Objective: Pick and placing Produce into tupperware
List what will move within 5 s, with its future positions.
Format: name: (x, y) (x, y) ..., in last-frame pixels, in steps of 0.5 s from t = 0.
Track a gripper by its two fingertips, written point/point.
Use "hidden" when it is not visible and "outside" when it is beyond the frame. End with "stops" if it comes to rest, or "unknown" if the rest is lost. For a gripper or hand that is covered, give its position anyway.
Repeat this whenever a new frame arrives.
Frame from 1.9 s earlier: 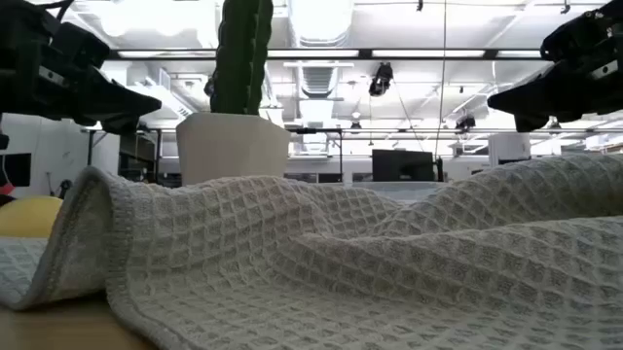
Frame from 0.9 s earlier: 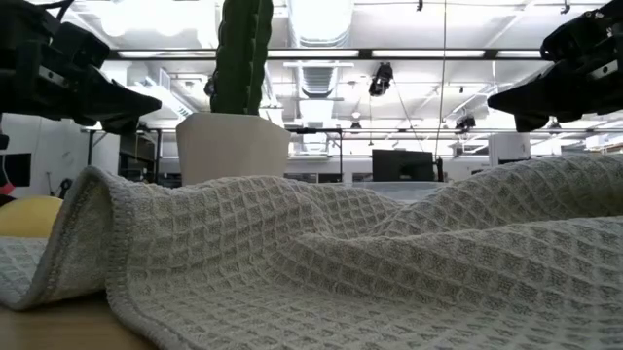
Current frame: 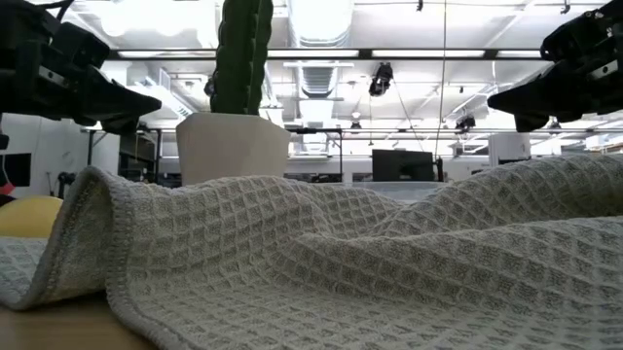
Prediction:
robot's right gripper: (487, 105)/(487, 105) (487, 105)/(487, 105) (487, 105)/(487, 105) (487, 105)/(487, 105) (487, 104)/(487, 104) (482, 105)/(481, 106) (469, 105)/(465, 109) (439, 131)/(438, 129) (417, 169)/(415, 164) (407, 193)/(401, 186) (413, 210)/(407, 204)

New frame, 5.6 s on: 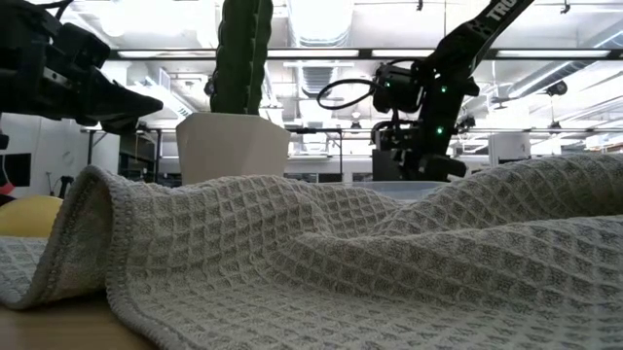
red strawberry: hidden hidden hidden hidden hidden hidden (394, 180) (385, 122) (386, 147) hidden hidden
robot's right gripper: (410, 211)/(404, 206) (410, 213)/(404, 208) (410, 214)/(404, 210) (409, 218)/(405, 215) (404, 214)/(402, 213) (413, 214)/(413, 214) (406, 175)/(406, 175) (401, 119)/(401, 119) (404, 141)/(404, 141) (404, 178)/(404, 178) (406, 196)/(406, 196)

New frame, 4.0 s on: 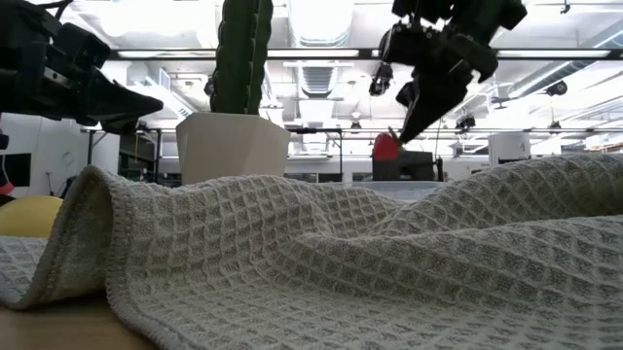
robot's right gripper: (404, 141)/(404, 141) (404, 178)/(404, 178) (406, 196)/(406, 196) (407, 196)/(407, 196) (407, 195)/(406, 195) (406, 193)/(400, 194) (381, 151)/(377, 150) (410, 186)/(408, 184) (416, 199)/(412, 198) (424, 212)/(420, 210) (424, 216)/(420, 214)

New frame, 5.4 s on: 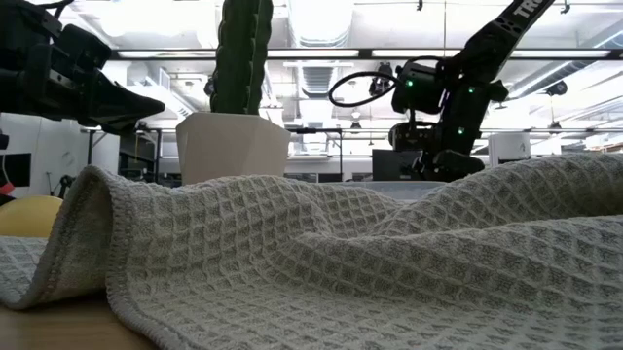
robot's right gripper: (423, 218)/(420, 216) (422, 219)/(419, 217) (424, 232)/(420, 229) (426, 232)/(423, 229) (429, 233)/(425, 230) (429, 233)/(428, 232) (430, 222)/(428, 221) (412, 175)/(411, 175) (393, 124)/(392, 126) (395, 138)/(393, 139) (383, 184)/(382, 184)

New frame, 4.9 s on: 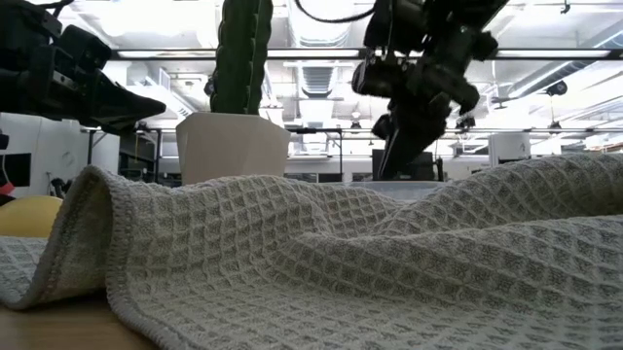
robot's right gripper: (385, 175)/(383, 176) (374, 192)/(373, 191) (376, 197)/(373, 196) (376, 197)/(372, 196) (362, 158)/(360, 157) (423, 134)/(420, 132) (402, 127)/(401, 125) (374, 167)/(370, 166) (360, 181)/(354, 179) (356, 207)/(350, 204) (353, 212)/(347, 208)

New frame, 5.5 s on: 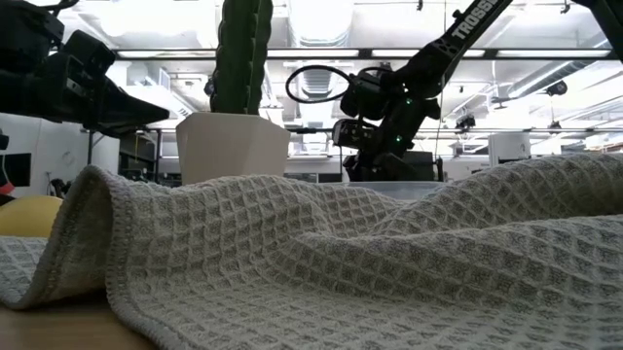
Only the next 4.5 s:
robot's right gripper: (352, 212)/(345, 209) (351, 228)/(344, 224) (357, 225)/(350, 221) (357, 225)/(350, 221) (357, 224)/(352, 222) (356, 223)/(354, 223) (355, 223)/(355, 223) (355, 219)/(355, 219) (357, 179)/(357, 179) (366, 116)/(366, 116)

